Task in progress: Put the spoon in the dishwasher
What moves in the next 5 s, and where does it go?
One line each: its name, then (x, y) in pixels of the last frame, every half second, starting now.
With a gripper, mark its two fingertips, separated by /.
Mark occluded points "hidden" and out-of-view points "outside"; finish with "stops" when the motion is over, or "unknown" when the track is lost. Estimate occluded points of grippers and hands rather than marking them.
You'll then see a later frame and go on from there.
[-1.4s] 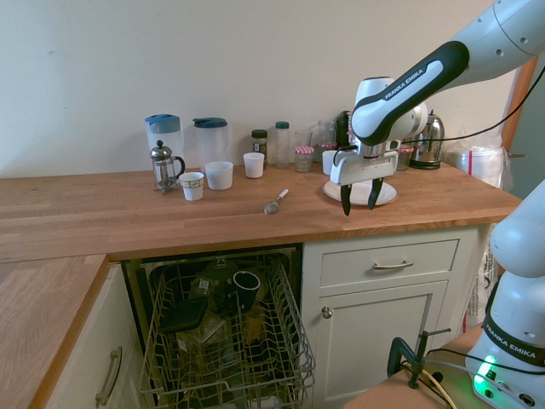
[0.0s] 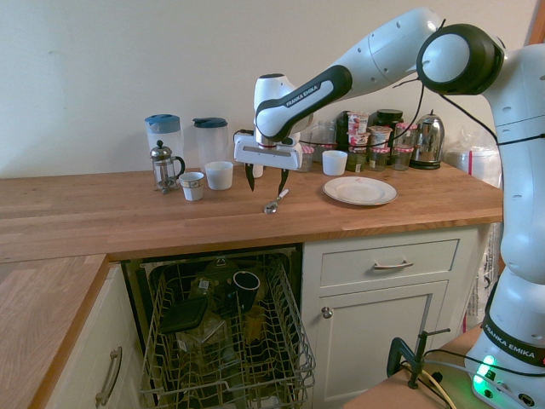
metal spoon with white handle: (276, 203) (276, 203) (276, 203) (276, 203) (276, 203) (276, 203) (276, 205) (272, 217) (271, 245) (271, 281) (268, 312)
robot gripper: (253, 191)/(278, 196) (259, 193)/(283, 199) (264, 198)/(287, 203) (266, 201)/(287, 205) (270, 202)/(283, 205) (273, 203)/(279, 205) (274, 206)/(277, 207) (270, 218)/(273, 219) (269, 246)/(273, 246) (268, 281)/(273, 281) (265, 312)/(270, 312)

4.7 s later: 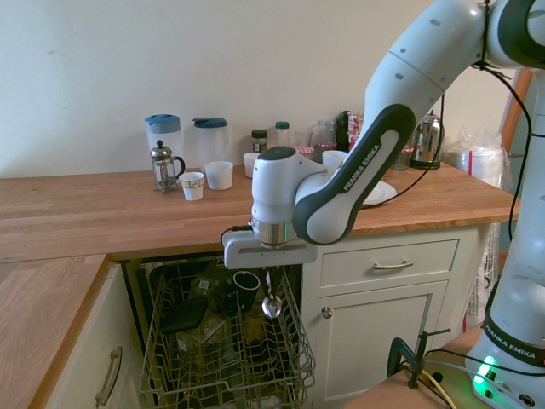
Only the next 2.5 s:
metal spoon with white handle: (270, 296) (266, 327) (264, 339) (262, 349) (261, 359) (259, 369)
robot gripper: (267, 296)/(272, 296) (263, 327)/(269, 326) (262, 339)/(267, 339) (257, 337)/(271, 335) (252, 333)/(276, 330) (246, 329)/(282, 324)

